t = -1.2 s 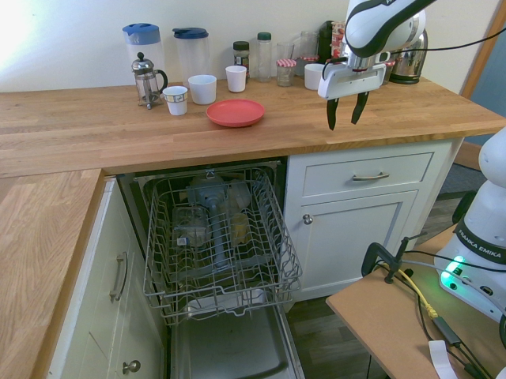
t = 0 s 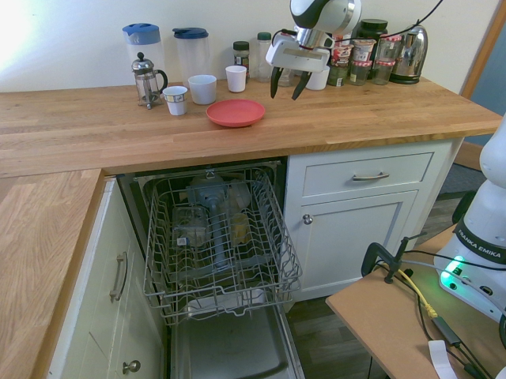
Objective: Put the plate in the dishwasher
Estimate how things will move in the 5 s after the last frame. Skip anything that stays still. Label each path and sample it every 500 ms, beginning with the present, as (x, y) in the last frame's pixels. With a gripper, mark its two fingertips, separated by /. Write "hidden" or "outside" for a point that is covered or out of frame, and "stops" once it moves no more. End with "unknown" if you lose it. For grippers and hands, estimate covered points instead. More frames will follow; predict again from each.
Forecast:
red plate: (235, 113) (235, 113) (235, 113) (235, 113) (233, 113) (230, 114) (226, 107) (222, 97) (209, 101) (209, 105) (202, 140)
robot gripper: (273, 98)/(293, 99) (256, 101)/(275, 106) (250, 102)/(269, 107) (247, 104)/(264, 110) (246, 108)/(261, 111) (248, 112)/(258, 112) (247, 104)/(253, 102) (242, 88)/(245, 86) (229, 83)/(231, 80) (225, 81)/(227, 79) (212, 116)/(213, 113)

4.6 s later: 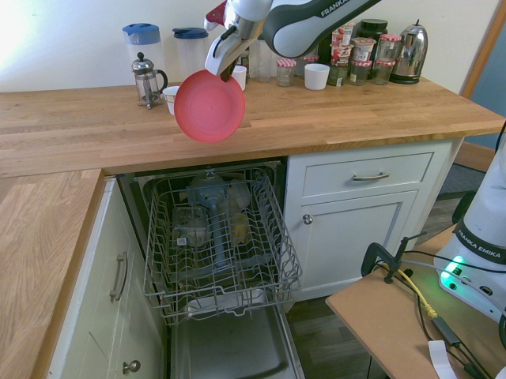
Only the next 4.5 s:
red plate: (209, 106) (201, 149) (194, 179) (191, 206) (189, 226) (188, 237) (189, 247) (190, 257) (191, 261) (195, 271)
robot gripper: (225, 81)/(226, 79) (209, 125)/(210, 122) (198, 160)/(198, 157) (194, 192)/(194, 189) (194, 216)/(194, 212) (193, 227)/(193, 224) (191, 239)/(191, 236) (189, 251)/(189, 247) (190, 261)/(185, 243) (189, 272)/(183, 244)

